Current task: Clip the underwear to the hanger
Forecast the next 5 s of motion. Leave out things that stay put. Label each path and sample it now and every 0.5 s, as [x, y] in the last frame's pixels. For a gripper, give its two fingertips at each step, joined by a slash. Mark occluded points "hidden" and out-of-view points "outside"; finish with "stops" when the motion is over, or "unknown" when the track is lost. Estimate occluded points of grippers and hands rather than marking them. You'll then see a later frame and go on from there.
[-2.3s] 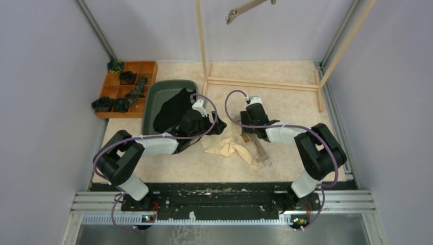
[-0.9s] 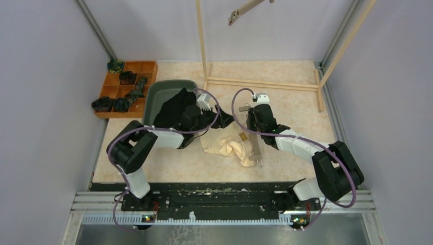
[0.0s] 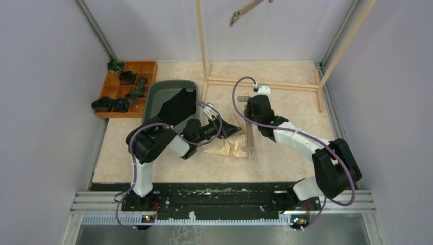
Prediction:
robot's left gripper: [236, 128]/[241, 128] [245, 131]/[248, 132] [248, 132]/[249, 133] [248, 132]/[248, 132] [245, 133]/[245, 133] [246, 136]/[246, 136] stops
robot's right gripper: [246, 112]/[250, 112] [244, 114]/[248, 114] [243, 114]/[247, 114] [243, 109]/[251, 110] [254, 104]/[262, 106] [249, 104]/[254, 107] [250, 102]/[253, 104] [250, 104]/[253, 106] [248, 105]/[251, 108] stops

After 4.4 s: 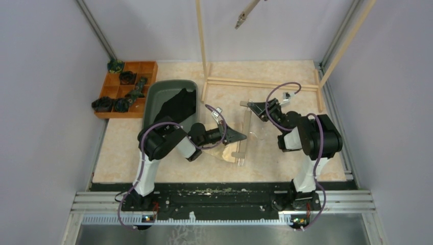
beige clip hanger: [245, 131] [245, 132] [247, 134] [250, 139] [252, 144] [254, 148] stops
robot's left gripper: [247, 137]/[247, 137] [246, 138]/[246, 138] [245, 137]/[247, 136] [236, 127]/[238, 126] [233, 123]/[239, 123] [230, 115]/[239, 115] [229, 122]/[237, 124] [232, 124]/[239, 126] stops
robot's right gripper: [249, 103]/[250, 105] [250, 104]/[250, 104] [252, 104]/[252, 104] [255, 111]/[255, 111] [258, 121]/[259, 121] stops

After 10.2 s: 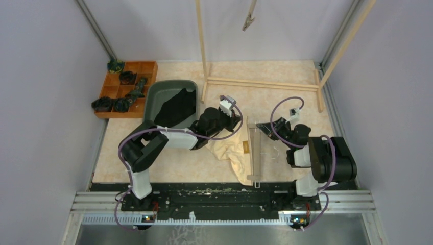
cream underwear: [233, 147] [233, 147] [233, 146] [234, 146] [234, 146] [235, 146] [235, 146] [235, 146] [234, 144] [232, 140] [232, 134]
beige clip hanger: [256, 152] [256, 152] [256, 152] [256, 151] [256, 151] [256, 151] [255, 151] [255, 151] [254, 148] [251, 137] [252, 133]
robot's left gripper: [241, 118]/[241, 118] [242, 118]/[242, 118] [242, 118]/[242, 118] [246, 115]/[246, 115] [246, 115]/[246, 115] [246, 116]/[246, 116] [246, 116]/[246, 116] [246, 116]/[246, 116] [246, 114]/[246, 114] [239, 106]/[239, 106] [241, 98]/[241, 98]
robot's right gripper: [259, 124]/[259, 125] [258, 124]/[258, 124] [258, 124]/[258, 124] [257, 123]/[258, 124] [257, 123]/[257, 123] [257, 123]/[257, 123] [257, 123]/[257, 123] [256, 122]/[258, 123] [259, 121]/[264, 124] [264, 120]/[272, 123] [259, 130]/[266, 133]

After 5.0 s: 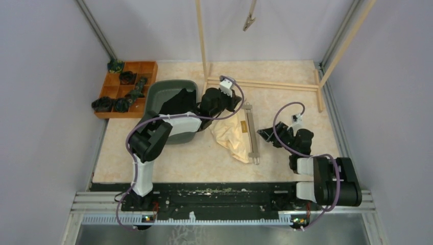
cream underwear: [232, 133] [232, 132] [232, 132] [231, 133] [233, 133] [237, 133] [241, 129] [252, 117] [268, 78] [278, 48] [287, 30]
beige clip hanger: [252, 133] [251, 131] [251, 130] [249, 131] [249, 126] [254, 128] [258, 122] [266, 101] [279, 71] [288, 37] [297, 15]
robot's left gripper: [241, 98]/[241, 98] [241, 96]/[241, 96] [241, 95]/[241, 95] [239, 94]/[242, 95] [228, 93]/[239, 97] [219, 92]/[231, 96] [219, 108]/[229, 112] [221, 114]/[231, 119] [224, 118]/[234, 123] [225, 119]/[235, 124] [217, 123]/[227, 128]
robot's right gripper: [258, 131]/[265, 134] [253, 135]/[259, 138] [249, 137]/[252, 139] [250, 139]/[251, 140] [253, 131]/[253, 131] [259, 133]/[260, 133] [262, 127]/[262, 127] [269, 108]/[270, 108] [283, 81]/[283, 81] [291, 47]/[292, 47] [301, 18]/[302, 18]

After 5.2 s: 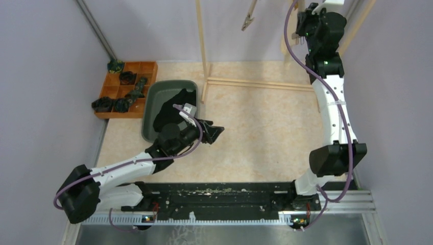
cream underwear: [291, 24] [286, 21] [288, 21] [291, 23] [294, 35] [293, 36] [298, 28] stops
robot's left gripper: [214, 122]/[224, 127] [211, 122]/[221, 127] [209, 119]/[220, 124] [208, 115]/[220, 121] [208, 114]/[220, 120] [210, 104]/[225, 109] [203, 92]/[219, 95] [187, 90]/[203, 90] [186, 96]/[200, 95] stops
robot's right gripper: [301, 13]/[302, 13] [302, 6]/[303, 6] [301, 8]/[302, 8] [298, 4]/[306, 5] [299, 8]/[319, 11] [301, 30]/[324, 35] [256, 26]/[279, 29] [233, 14]/[253, 20] [232, 18]/[251, 24] [236, 16]/[254, 22] [238, 13]/[255, 19]

